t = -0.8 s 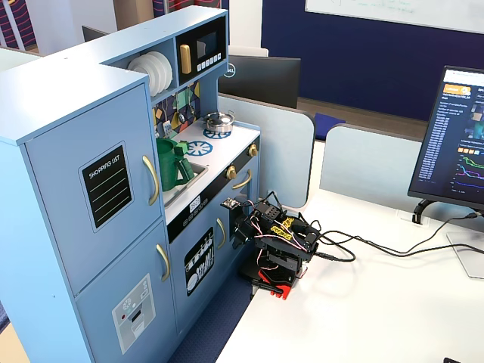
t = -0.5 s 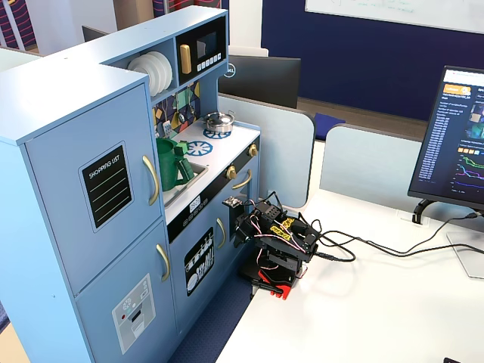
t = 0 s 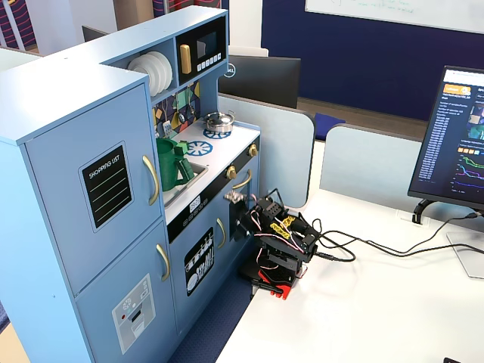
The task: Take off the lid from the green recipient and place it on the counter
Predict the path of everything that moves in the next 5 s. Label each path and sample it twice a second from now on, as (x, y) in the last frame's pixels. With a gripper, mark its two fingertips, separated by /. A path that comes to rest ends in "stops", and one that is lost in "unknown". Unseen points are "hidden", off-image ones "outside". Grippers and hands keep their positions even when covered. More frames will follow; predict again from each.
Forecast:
green lid: (166, 147) (166, 147) (166, 147) (167, 147) (167, 147) (166, 147) (166, 145) (176, 134) (210, 125) (212, 143) (210, 149)
black robot gripper: (230, 240)/(232, 238) (206, 181)/(208, 180) (191, 169)/(200, 161) (178, 158)/(191, 146) (174, 156)/(186, 144) (173, 153)/(183, 144) (172, 149)/(181, 141) (183, 139)/(193, 132) (218, 128)/(229, 125) (218, 145)/(229, 142) (213, 144)/(228, 140)

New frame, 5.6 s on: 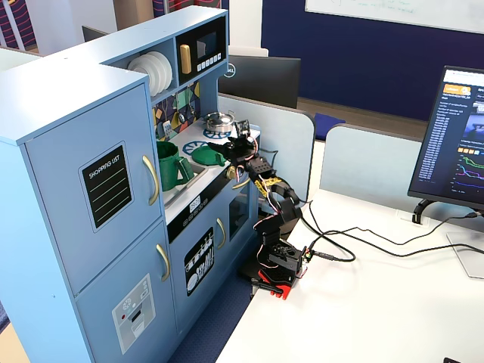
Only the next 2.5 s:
black robot gripper: (207, 144)/(228, 138) (242, 203)/(247, 199) (219, 236)/(228, 240) (227, 248)/(231, 248) (230, 254)/(233, 251) (230, 253)/(232, 251)

